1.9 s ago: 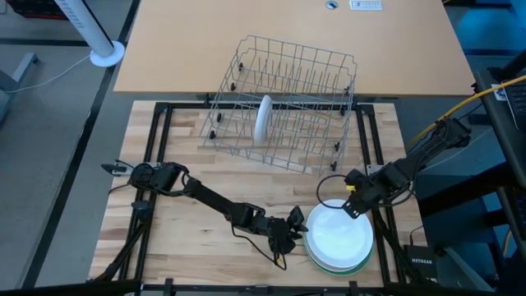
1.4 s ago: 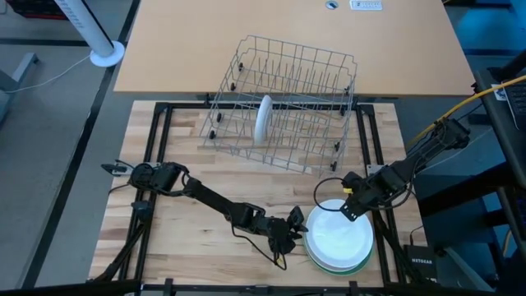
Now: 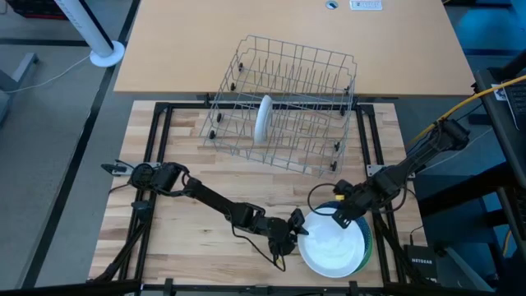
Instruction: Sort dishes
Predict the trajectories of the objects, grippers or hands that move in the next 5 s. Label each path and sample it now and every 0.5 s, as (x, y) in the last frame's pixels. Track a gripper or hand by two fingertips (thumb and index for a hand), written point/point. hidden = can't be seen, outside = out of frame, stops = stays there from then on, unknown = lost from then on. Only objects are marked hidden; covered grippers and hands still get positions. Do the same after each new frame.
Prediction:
white plate: (331, 243) (331, 243) (330, 244) (330, 245) (332, 242) (335, 237) (339, 214) (335, 151) (318, 98) (294, 66) (281, 47)
robot's left gripper: (309, 234)/(303, 240) (308, 235)/(302, 239) (309, 236)/(303, 239) (308, 238)/(304, 240) (305, 244)/(305, 244) (310, 245)/(310, 245) (317, 236)/(317, 236) (323, 176)/(323, 176) (308, 91)/(308, 91) (281, 56)/(281, 56) (280, 58)/(280, 58)
robot's right gripper: (338, 215)/(342, 211) (338, 218)/(342, 213) (335, 220)/(339, 215) (333, 221)/(337, 217) (332, 221)/(335, 216) (335, 201)/(338, 195) (339, 176)/(341, 168) (364, 131)/(365, 122) (377, 113)/(379, 103) (376, 114)/(378, 104) (378, 106)/(381, 97)

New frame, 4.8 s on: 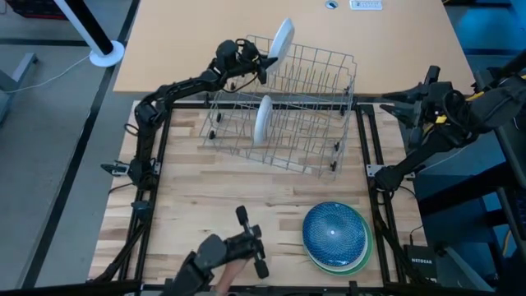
white plate: (279, 46) (284, 49) (284, 51) (284, 53) (282, 53) (281, 54) (278, 61) (276, 66) stops
human hand: (249, 257)/(245, 249) (254, 260)/(248, 251) (255, 259)/(249, 251) (256, 257)/(249, 249) (252, 264)/(252, 252) (251, 269)/(253, 254) (254, 263)/(251, 252) (256, 260)/(249, 250) (257, 258)/(250, 249) (258, 265)/(252, 256) (257, 272)/(252, 262)
robot's left gripper: (279, 58)/(279, 58) (281, 59)/(281, 59) (282, 63)/(282, 63) (281, 62)/(281, 62) (280, 59)/(280, 60) (278, 57)/(279, 57) (277, 60)/(278, 60) (275, 64)/(277, 66) (276, 58)/(279, 61) (277, 47)/(281, 51) (298, 74)/(297, 80)

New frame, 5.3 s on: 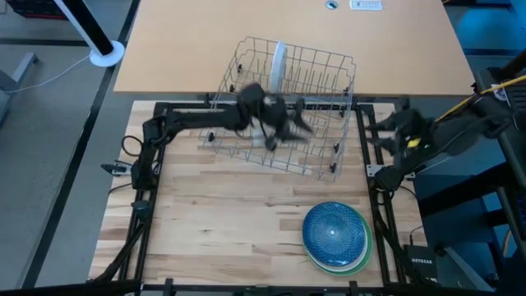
white deep plate: (337, 237) (337, 237) (337, 237) (337, 237) (337, 237) (337, 237) (337, 237) (337, 237) (337, 237) (331, 243) (329, 247)
green plate: (338, 239) (338, 239) (338, 239) (338, 239) (338, 239) (338, 239) (338, 239) (338, 239) (338, 239) (333, 245) (331, 248)
robot's left gripper: (314, 135)/(309, 142) (313, 214)/(307, 220) (308, 246)/(302, 250) (311, 240)/(306, 244) (312, 235)/(307, 239) (312, 235)/(307, 239) (312, 235)/(307, 239) (312, 235)/(307, 239) (312, 235)/(307, 239) (311, 237)/(306, 241) (309, 241)/(307, 243)
robot's right gripper: (361, 141)/(362, 131) (341, 180)/(342, 172) (334, 204)/(337, 199) (343, 205)/(348, 202) (355, 209)/(361, 206) (360, 210)/(366, 206) (358, 215)/(364, 211) (362, 210)/(369, 207) (367, 211)/(373, 208) (350, 219)/(356, 215) (347, 220)/(352, 217)

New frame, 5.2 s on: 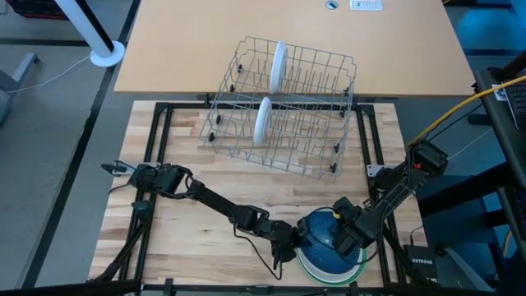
blue patterned plate: (330, 242) (333, 245) (334, 242) (333, 233) (330, 194) (320, 127) (286, 83) (252, 40) (246, 40) (252, 53) (255, 58)
human hand: outside outside outside outside outside outside outside (216, 284)/(205, 275) (213, 262)/(200, 255) (226, 255)/(213, 248) (233, 256)/(220, 248)
robot's left gripper: (310, 244)/(309, 244) (311, 249)/(311, 249) (315, 249)/(315, 250) (318, 244)/(318, 245) (321, 207)/(321, 208) (309, 137)/(309, 138) (276, 57)/(277, 57) (250, 36)/(250, 36) (244, 40)/(244, 40) (251, 52)/(251, 52) (256, 64)/(257, 64)
robot's right gripper: (345, 219)/(351, 215) (347, 216)/(352, 212) (340, 207)/(346, 203) (324, 203)/(328, 196) (333, 173)/(336, 163) (362, 123)/(367, 113) (375, 108)/(379, 98) (379, 103)/(384, 93) (380, 102)/(385, 92) (382, 97)/(387, 87) (382, 98)/(387, 88)

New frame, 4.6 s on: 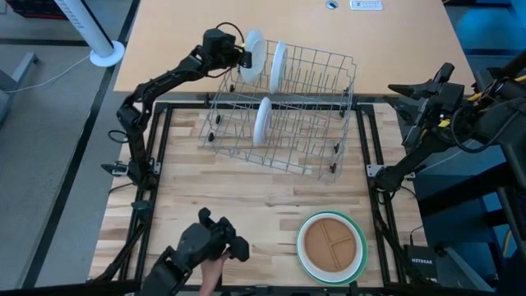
blue patterned plate: (253, 56) (256, 59) (259, 62) stops
human hand: (228, 253)/(215, 247) (234, 257)/(221, 249) (239, 260)/(227, 251) (242, 262)/(230, 252) outside outside outside outside outside outside outside
robot's left gripper: (252, 54)/(252, 54) (257, 66)/(258, 66) (258, 67)/(262, 68) (256, 56)/(262, 60) (272, 77)/(274, 84) (287, 178)/(282, 188) (297, 237)/(292, 247) (307, 250)/(303, 258) stops
robot's right gripper: (383, 97)/(387, 87) (382, 98)/(387, 88) (382, 98)/(387, 88) (381, 100)/(386, 90) (371, 124)/(374, 114) (345, 177)/(346, 168) (336, 218)/(338, 211) (343, 235)/(346, 228) (357, 238)/(361, 232) (358, 234)/(362, 228) (353, 236)/(357, 231)

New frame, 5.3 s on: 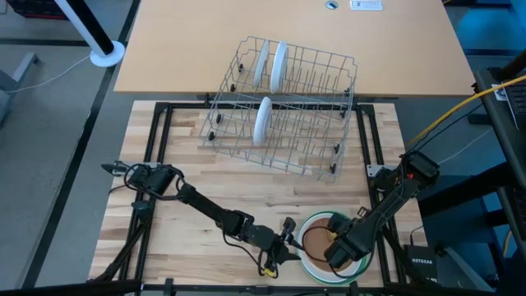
brown divided plate: (329, 245) (329, 245) (329, 245) (329, 245) (329, 246) (328, 248) (326, 250) (322, 253) stops
white deep plate: (330, 247) (330, 247) (330, 247) (330, 247) (330, 247) (330, 247) (328, 250) (325, 255) (323, 259) stops
green plate: (332, 248) (332, 248) (332, 248) (332, 248) (332, 248) (332, 248) (330, 251) (326, 255) (323, 260) stops
robot's left gripper: (305, 251)/(301, 258) (305, 251)/(301, 258) (305, 250)/(301, 258) (305, 251)/(301, 258) (305, 251)/(301, 258) (305, 251)/(301, 258) (304, 253)/(301, 260) (299, 261)/(295, 268) (294, 265)/(289, 272) (299, 269)/(295, 276) (300, 269)/(296, 276)
robot's right gripper: (353, 236)/(357, 231) (345, 238)/(349, 233) (346, 233)/(350, 228) (345, 230)/(349, 224) (342, 228)/(346, 223) (342, 229)/(342, 228) (337, 232)/(337, 232) (334, 231)/(334, 231) (329, 237)/(329, 237) stops

